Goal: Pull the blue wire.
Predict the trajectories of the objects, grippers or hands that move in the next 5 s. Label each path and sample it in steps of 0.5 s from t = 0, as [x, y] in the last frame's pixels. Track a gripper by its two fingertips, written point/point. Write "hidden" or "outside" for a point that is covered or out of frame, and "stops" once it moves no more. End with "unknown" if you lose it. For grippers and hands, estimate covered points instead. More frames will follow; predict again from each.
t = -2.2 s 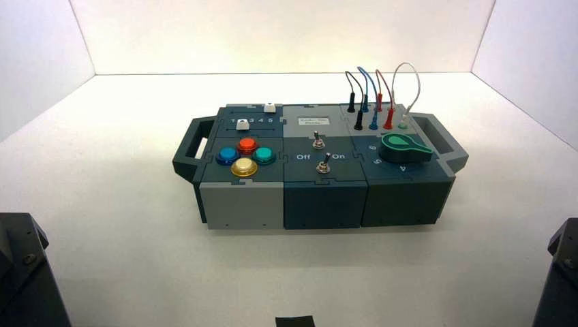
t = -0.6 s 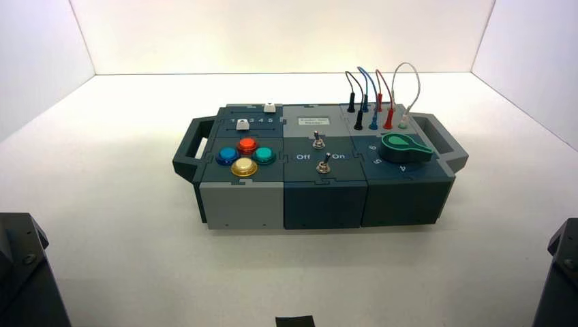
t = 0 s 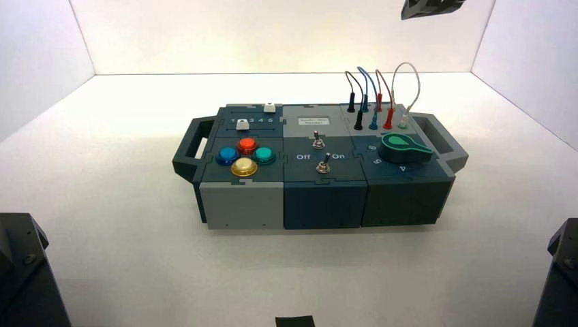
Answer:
robot's left gripper: outside outside outside outside outside outside outside outside [218, 11]/[227, 8] [213, 8]/[223, 5] [220, 4]/[228, 2]
robot's right gripper: [409, 13]/[409, 13] outside [427, 7]/[428, 7] [428, 3]/[432, 3] [409, 28]/[426, 30] [361, 23]/[383, 26] [366, 15]/[389, 19] [382, 13]/[393, 15] [390, 23]/[392, 23] [400, 26]/[401, 27] [393, 46]/[406, 48]

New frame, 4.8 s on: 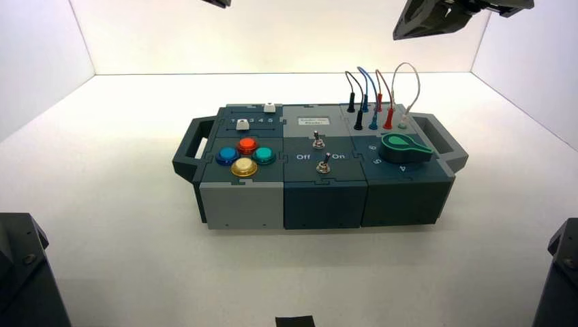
blue wire: [368, 95] [368, 95] [368, 95] [369, 95] [370, 95] [370, 95] [368, 91] [365, 82] [353, 85] stops
grey control box with handles: [321, 164] [321, 164] [321, 164] [321, 164] [321, 164] [321, 164] [321, 164] [314, 159] [307, 160] stops
robot's left gripper: [214, 2]/outside [221, 4]/[228, 2] [222, 11]/[230, 9] [222, 12]/[230, 10] [222, 12]/[230, 10] [222, 13]/[230, 11] [222, 12]/[230, 11] [222, 12]/[230, 10] [222, 13]/[230, 11] [223, 11]/[231, 9] [227, 9]/[235, 7]
robot's right gripper: [402, 34]/[404, 34] [374, 41]/[394, 45] [340, 51]/[363, 55] [352, 54]/[379, 58] [354, 62]/[380, 66] [365, 68]/[368, 68] [367, 50]/[369, 50] [370, 38]/[371, 38] outside [361, 50]/[378, 52] [362, 66]/[384, 69]

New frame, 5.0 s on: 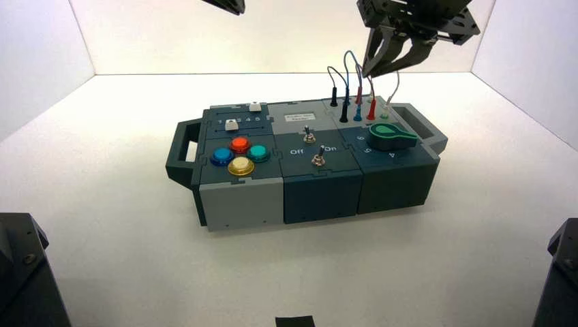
robot's left gripper: [227, 9]/[235, 7] [230, 9]/[238, 8] [230, 10]/[238, 8] [230, 9]/[238, 7] outside outside outside outside outside outside outside
robot's right gripper: [362, 66]/[384, 69] [353, 87]/[384, 89] [345, 89]/[374, 91] [350, 98]/[379, 100] [348, 94]/[375, 96] [355, 97]/[367, 98] [361, 92]/[364, 92] [363, 61]/[366, 61] [355, 65]/[372, 67] [352, 56]/[386, 59] outside

